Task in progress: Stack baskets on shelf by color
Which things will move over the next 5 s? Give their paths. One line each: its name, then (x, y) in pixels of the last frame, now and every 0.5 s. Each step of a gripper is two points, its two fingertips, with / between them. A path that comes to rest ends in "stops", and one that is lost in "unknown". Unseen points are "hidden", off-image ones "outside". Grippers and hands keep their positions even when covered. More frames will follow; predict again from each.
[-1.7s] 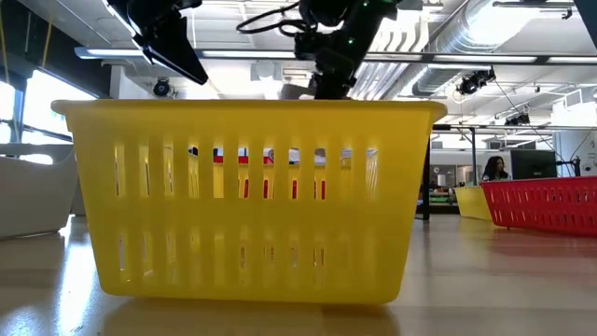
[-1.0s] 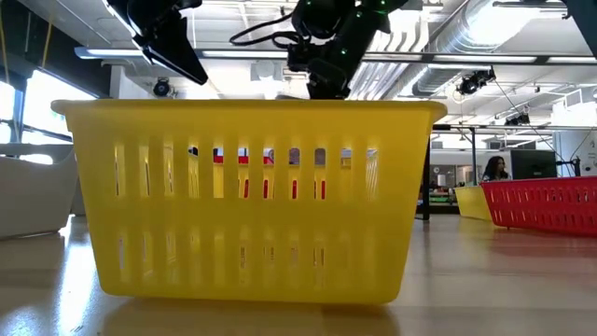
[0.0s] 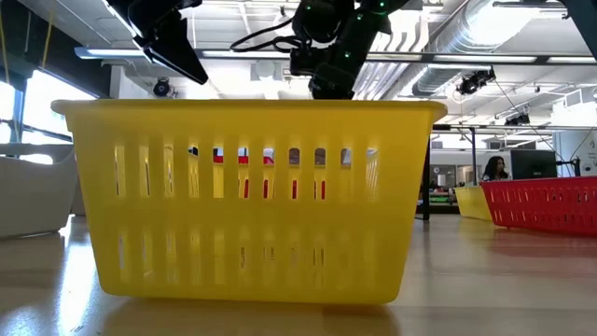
gray plastic basket: (317, 149) (318, 156) (318, 162) (319, 168) stops
robot's left gripper: (206, 82)/(207, 81) (206, 82)/(207, 81) (206, 82)/(207, 81) (206, 82)/(207, 81) (206, 82)/(207, 81) (206, 82)/(207, 80) (206, 82)/(206, 80) (204, 83)/(205, 80) (201, 82)/(199, 78) (195, 80)/(192, 73) (190, 84)/(187, 77)
robot's right gripper: (310, 138)/(310, 138) (310, 154)/(310, 154) (311, 165)/(311, 165) (311, 165)/(311, 164) (311, 154)/(312, 154) (315, 154)/(317, 154) (314, 142)/(316, 142) (320, 111)/(323, 113) (350, 82)/(353, 86) (407, 74)/(411, 79) (460, 77)/(463, 77)

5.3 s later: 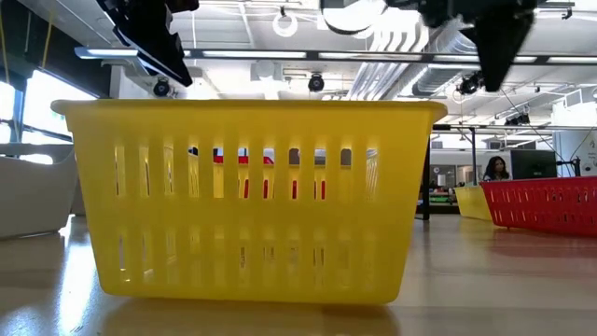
red slotted basket: (550, 205) (550, 205) (550, 205) (550, 205) (548, 205) (540, 205) (502, 169) (457, 124) (375, 91) (287, 90) (248, 94)
robot's left gripper: (191, 84)/(187, 78) (191, 84)/(189, 78) (194, 85)/(191, 80) (194, 85)/(192, 80) (194, 85)/(192, 80) (194, 85)/(192, 80) (196, 84)/(195, 79) (195, 83)/(190, 72) (203, 55)/(193, 46) (207, 58)/(196, 55) (209, 57)/(196, 58)
robot's right gripper: (490, 93)/(494, 92) (538, 120)/(548, 119) (548, 162)/(559, 159) (570, 187)/(583, 184) (569, 196)/(583, 192) (580, 198)/(582, 197) (528, 137)/(528, 137) (481, 96)/(482, 96) (397, 76)/(397, 76) (320, 78)/(320, 78) (288, 84)/(288, 84)

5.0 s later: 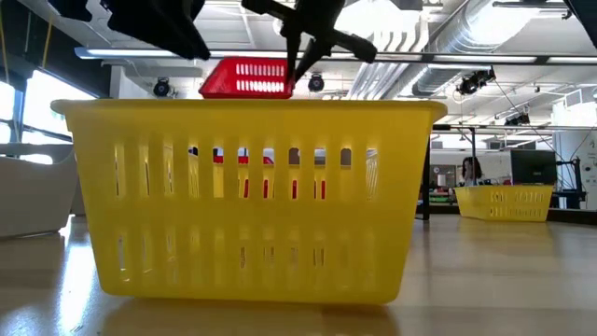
red slotted basket: (248, 94) (241, 93) (233, 91) (228, 95) (227, 105) (230, 103) (234, 97) (243, 94) (236, 128) (235, 144) (239, 153)
robot's left gripper: (209, 57)/(196, 58) (218, 87)/(210, 94) (216, 91)/(210, 96) (212, 93)/(212, 93) (206, 88)/(206, 88) (210, 85)/(210, 85) (222, 78)/(222, 78) (234, 77)/(234, 77) (236, 106)/(236, 106) (235, 131)/(235, 131) (240, 132)/(240, 132)
robot's right gripper: (288, 84)/(288, 84) (272, 77)/(272, 77) (267, 72)/(267, 72) (265, 72)/(265, 72) (260, 75)/(275, 84) (281, 40)/(298, 51) (301, 23)/(315, 32) (307, 32)/(319, 38) (311, 39)/(322, 44) stops

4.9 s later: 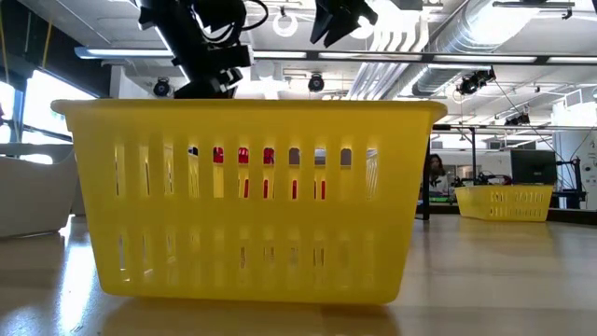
red slotted basket: (239, 153) (241, 155) (241, 159) (241, 162) stops
robot's left gripper: (240, 132)/(240, 132) (240, 135)/(239, 136) (242, 133)/(240, 136) (252, 91)/(251, 93) (223, 67)/(222, 65) (170, 69)/(166, 64) (127, 85)/(125, 84) (105, 92)/(112, 93) (94, 110)/(104, 113) (84, 140)/(95, 143) (72, 165)/(85, 168)
robot's right gripper: (313, 42)/(323, 45) (313, 42)/(323, 45) (313, 42)/(324, 46) (316, 45)/(328, 51) (341, 41)/(354, 49) (351, 16)/(366, 28) (351, 12)/(368, 26) (362, 34)/(373, 43) (385, 45)/(390, 47) stops

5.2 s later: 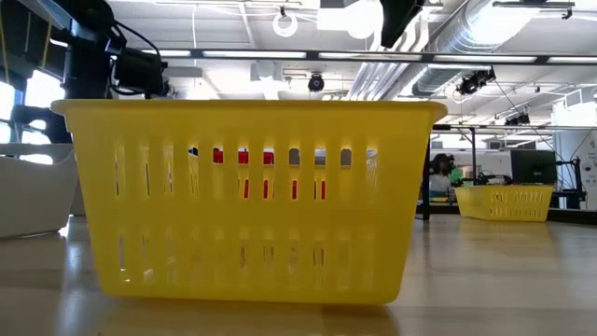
gray plastic basket: (114, 189) (114, 189) (125, 171) (150, 121) (174, 54) (191, 31) (216, 46) (228, 70) (239, 72) (250, 59) (260, 53)
robot's left gripper: (74, 173)/(86, 175) (75, 184)/(82, 185) (88, 172)/(88, 172) (120, 110)/(120, 110) (143, 47)/(143, 47) (150, 39)/(150, 39) (181, 54)/(181, 54) (190, 71)/(190, 71) (188, 78)/(188, 78) (195, 72)/(195, 72) (211, 67)/(211, 67)
robot's right gripper: (384, 47)/(389, 48) (382, 47)/(387, 48) (382, 47)/(387, 48) (382, 46)/(388, 48) (370, 42)/(377, 45) outside/(334, 10) outside outside outside (263, 11)/(256, 19) (272, 38)/(271, 39)

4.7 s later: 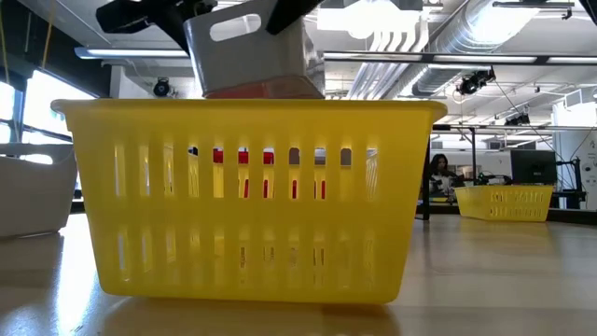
gray plastic basket: (255, 54) (263, 53) (272, 55) (277, 59) (283, 69) (291, 91) (301, 89) (317, 88) (322, 95) (324, 103) (326, 112)
robot's left gripper: (209, 68)/(209, 68) (209, 68)/(214, 66) (202, 66)/(221, 58) (212, 49)/(227, 38) (211, 35)/(221, 24) (210, 37)/(217, 27) (209, 43)/(217, 35) (207, 47)/(216, 40) stops
robot's right gripper: (271, 30)/(266, 36) (273, 37)/(272, 39) (279, 43)/(279, 44) (277, 49)/(277, 49) (278, 50)/(278, 51) (322, 85)/(321, 85) (328, 88)/(328, 88) (345, 80)/(345, 80) (349, 108)/(349, 108) (348, 121)/(348, 121) (350, 124)/(350, 124)

